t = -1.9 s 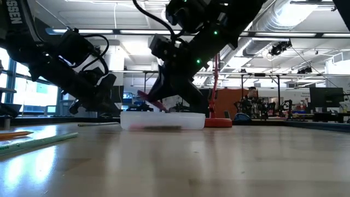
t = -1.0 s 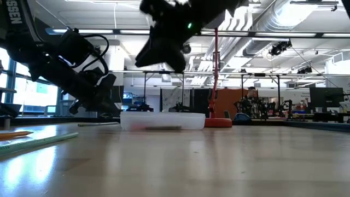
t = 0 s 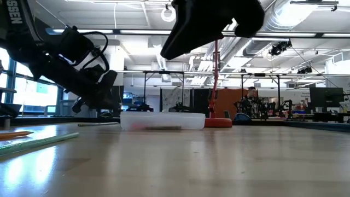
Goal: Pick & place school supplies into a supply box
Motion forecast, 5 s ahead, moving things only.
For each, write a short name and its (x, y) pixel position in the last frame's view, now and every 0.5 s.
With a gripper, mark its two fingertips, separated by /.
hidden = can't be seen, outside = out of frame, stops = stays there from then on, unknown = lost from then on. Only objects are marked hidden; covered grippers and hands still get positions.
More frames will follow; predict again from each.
gray pencil: (98, 124) (98, 124) (98, 124) (98, 124) (98, 124) (98, 124) (97, 124) (96, 124) (95, 124) (100, 123) (107, 105)
robot's left gripper: (118, 110)/(121, 108) (120, 99)/(123, 98) (102, 113)/(105, 114) (100, 112)/(104, 113) (105, 113)/(108, 113) (92, 116)/(102, 118) (77, 125)/(88, 125) (81, 124)/(92, 123) (79, 130)/(90, 130) (95, 131)/(99, 132) (108, 126)/(109, 126)
robot's right gripper: (166, 59)/(163, 56) (166, 60)/(165, 57) (165, 64)/(163, 61) (163, 67)/(162, 65) (162, 66)/(161, 64) (162, 64)/(160, 64) stops

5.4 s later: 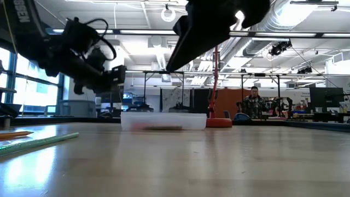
gray pencil: (113, 88) (131, 80) (156, 107) hidden hidden hidden hidden hidden hidden hidden hidden
orange pencil: (12, 135) (12, 135) (12, 135) (12, 135) (12, 135) (12, 135) (13, 135) (22, 135) (53, 134) (75, 133) (78, 132)
robot's left gripper: (119, 93)/(120, 92) (135, 85)/(135, 85) (152, 105)/(153, 105) (157, 103)/(160, 102) (128, 51)/(129, 48) outside outside outside (55, 134)/(56, 134) (90, 136)/(97, 138) (76, 145)/(84, 146)
robot's right gripper: (172, 68)/(169, 69) (196, 71)/(190, 71) (211, 58)/(205, 59) (211, 58)/(205, 59) (202, 52)/(197, 54) (196, 51)/(190, 52) (188, 55)/(184, 55) (187, 54)/(182, 55) (187, 54)/(182, 55) (188, 53)/(183, 54) (190, 53)/(184, 54)

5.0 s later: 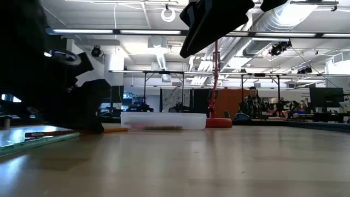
orange pencil: (78, 132) (78, 132) (88, 116) (116, 89) (139, 100) (159, 109) hidden hidden hidden hidden hidden
green pencil: (36, 143) (36, 143) (36, 143) (36, 144) (36, 144) (36, 144) (36, 144) (36, 144) (36, 144) (37, 145) (44, 146)
robot's left gripper: (79, 145)/(86, 146) (75, 147)/(80, 148) (74, 129)/(76, 129) (141, 87)/(142, 87) (157, 112)/(159, 112) (158, 103)/(161, 102) (116, 52)/(118, 50) outside outside stops
robot's right gripper: (190, 53)/(184, 54) (190, 52)/(185, 54) (203, 35)/(194, 40) (218, 21)/(206, 28) (215, 19)/(203, 27) (178, 25)/(170, 30) (153, 5)/(147, 11) (109, 19)/(105, 20) (21, 121)/(15, 111) (1, 142)/outside (42, 159)/(31, 150)

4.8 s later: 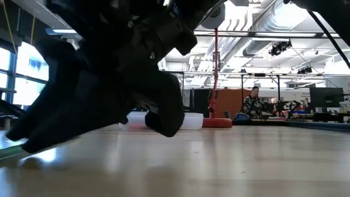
pink pen: (142, 126) (142, 126) (142, 126) (142, 126) (142, 126) (142, 126) (142, 126) (140, 126) (134, 130) stops
green pencil: (37, 145) (59, 148) (63, 147) (87, 106) (144, 79) (157, 111) hidden hidden hidden hidden hidden
robot's left gripper: outside outside outside outside outside outside outside/(2, 33) outside/(2, 32) (33, 45)/(36, 44) (67, 67)/(67, 67) (98, 90)/(98, 90)
robot's right gripper: (24, 151)/(15, 140) (58, 172)/(52, 168) (57, 173)/(53, 170) (81, 83)/(81, 83) (134, 81)/(134, 81) (148, 112)/(148, 112) (150, 117)/(150, 116) (148, 121)/(147, 118) (143, 127)/(141, 122) (143, 118)/(141, 111) (147, 89)/(146, 85)

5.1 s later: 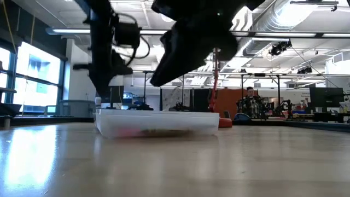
translucent plastic supply box: (157, 123) (157, 123) (163, 122) (167, 113) (165, 105) (161, 105) (163, 108) (161, 125) stops
pink pen: (135, 131) (135, 131) (143, 132) (150, 132) (150, 130) (151, 128) (162, 134) stops
robot's left gripper: (104, 98)/(104, 98) (102, 123)/(102, 123) (125, 113)/(125, 113) (138, 87)/(138, 87) (145, 66)/(145, 66) (149, 57)/(149, 57) (150, 35)/(150, 35) (104, 39)/(104, 39) (82, 99)/(82, 99) (103, 104)/(103, 104) (111, 106)/(111, 106)
robot's right gripper: (154, 85)/(152, 83) (181, 122)/(180, 122) (194, 142)/(194, 142) (194, 143)/(194, 143) (190, 140)/(190, 140) (185, 137)/(185, 137) (174, 45)/(174, 45) (202, 73)/(202, 73) (243, 103)/(243, 103) (238, 114)/(238, 114) (224, 128)/(224, 128)

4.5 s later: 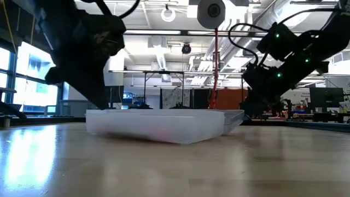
translucent plastic supply box: (162, 125) (163, 124) (167, 120) (178, 113) (182, 117) (182, 117) (184, 118) (181, 118) (186, 118) (191, 118) (191, 118)
pink pen: (163, 134) (162, 134) (167, 134) (182, 134) (188, 134) (188, 134) (190, 134) (207, 133) (214, 133) (219, 132) (219, 132)
robot's left gripper: (103, 104)/(103, 104) (111, 106)/(111, 106) (109, 106)/(109, 106) (116, 106)/(116, 106) (118, 105)/(118, 105) (138, 74)/(138, 74) (141, 100)/(141, 100) (143, 96)/(143, 96) (158, 82)/(158, 82) (129, 89)/(129, 89) (133, 88)/(133, 88)
robot's right gripper: (238, 114)/(238, 114) (224, 128)/(224, 128) (205, 100)/(205, 100) (181, 54)/(181, 54) (187, 55)/(187, 55) (205, 78)/(205, 78) (223, 107)/(223, 107) (236, 90)/(236, 90) (232, 83)/(232, 83) (237, 101)/(237, 101) (234, 100)/(234, 100)

